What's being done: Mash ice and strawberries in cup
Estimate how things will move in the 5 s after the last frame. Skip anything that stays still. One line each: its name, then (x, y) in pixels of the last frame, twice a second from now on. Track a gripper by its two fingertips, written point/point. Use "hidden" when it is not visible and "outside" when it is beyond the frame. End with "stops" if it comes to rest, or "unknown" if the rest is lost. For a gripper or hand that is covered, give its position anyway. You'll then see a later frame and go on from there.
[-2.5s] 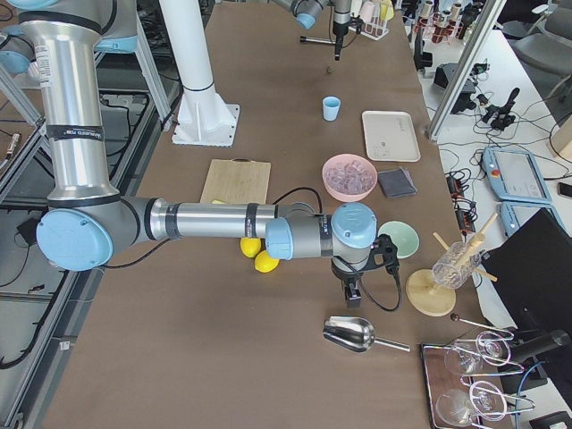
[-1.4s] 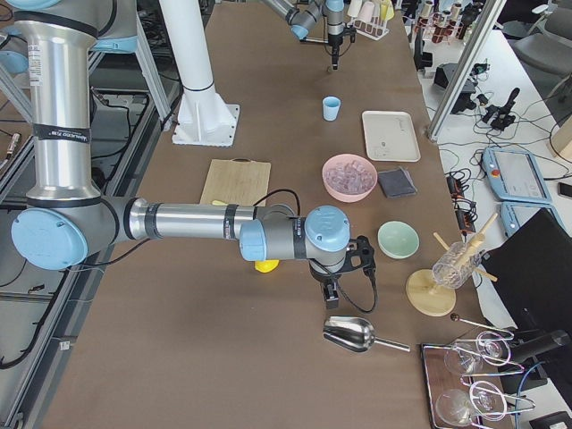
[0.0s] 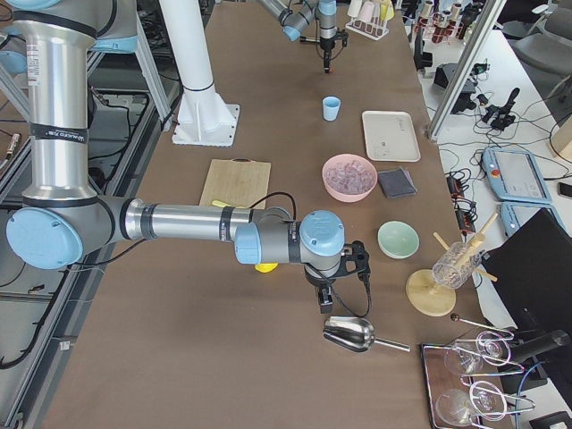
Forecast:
small strawberry: (328, 71) (331, 70) (335, 70) (338, 70) (344, 72) (341, 80) (337, 88) (334, 95) (332, 99) hidden hidden
robot's left gripper: (328, 67)/(327, 73) (329, 68)/(328, 73) (332, 69)/(332, 73) (340, 67)/(340, 71) (343, 70)/(344, 74) (341, 78)/(341, 81) (336, 87)/(337, 91) (334, 93)/(335, 97) (330, 95)/(332, 100) (332, 86)/(336, 95) (338, 63)/(338, 72)
robot's right gripper: (318, 272)/(324, 304) (316, 273)/(321, 305) (314, 273)/(320, 305) (313, 273)/(319, 306) (313, 280)/(317, 313) (315, 288)/(313, 320) (316, 287)/(312, 320) (316, 282)/(313, 314) stops

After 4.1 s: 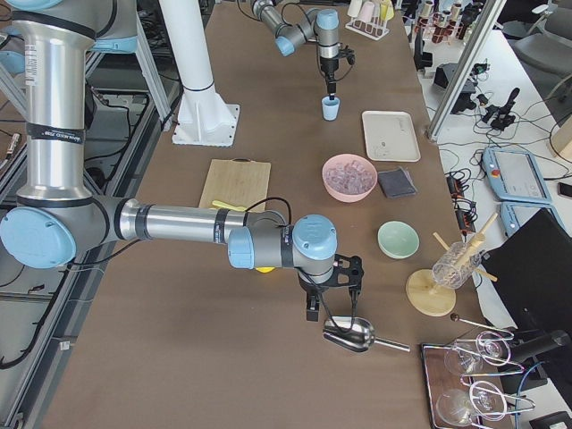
steel muddler with black tip: (317, 40) (317, 40) (317, 40) (317, 40) (317, 40) (317, 40) (317, 40) (323, 39) (329, 38) (346, 43) (364, 51)
robot's left gripper: (330, 94)/(332, 100) (334, 82)/(337, 92) (338, 57)/(338, 67) (337, 33)/(335, 42) (333, 30)/(331, 38) (330, 35)/(328, 42) (326, 38)/(324, 44) (326, 41)/(326, 43) (336, 39)/(335, 42) (365, 37)/(364, 39) (376, 48)/(375, 50)

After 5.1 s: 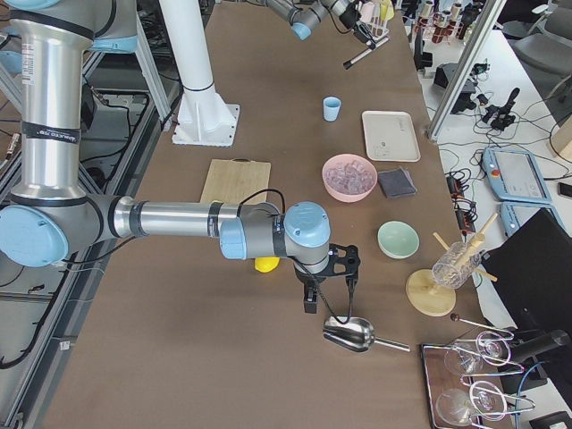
steel muddler with black tip: (366, 52) (358, 62) (350, 73) (344, 80) (341, 83) (342, 85) (343, 86) (343, 86) (343, 87) (346, 77) (347, 62)
robot's left gripper: (376, 49)/(375, 51) (368, 61)/(366, 63) (357, 71)/(356, 73) (352, 72)/(350, 74) (347, 76)/(346, 79) (349, 76)/(348, 79) (349, 81)/(348, 84) (351, 70)/(350, 73) (351, 77)/(350, 80) (350, 70)/(349, 73) (360, 61)/(359, 61)
robot's right gripper: (315, 273)/(313, 306) (313, 269)/(310, 302) (312, 269)/(310, 301) (311, 268)/(308, 301) (309, 269)/(307, 301) (309, 270)/(307, 302) (310, 270)/(308, 302) (309, 271)/(306, 303) (306, 272)/(303, 304) (304, 272)/(300, 305) (302, 274)/(298, 307)

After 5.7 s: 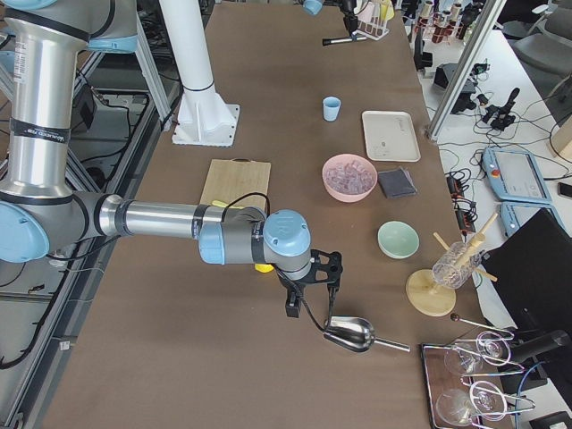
steel muddler with black tip: (344, 39) (331, 34) (326, 40) (323, 47) stops
robot's left gripper: (353, 42)/(355, 42) (339, 34)/(340, 35) (332, 41)/(332, 43) (331, 38)/(332, 44) (348, 20)/(348, 26) outside outside outside outside outside outside
robot's right gripper: (301, 276)/(297, 309) (302, 275)/(298, 308) (304, 275)/(300, 308) (305, 274)/(301, 306) (308, 270)/(305, 303) (309, 266)/(306, 299) (309, 265)/(308, 297) (315, 264)/(318, 296) (324, 266)/(325, 298) (325, 266)/(325, 298) (325, 261)/(326, 292)

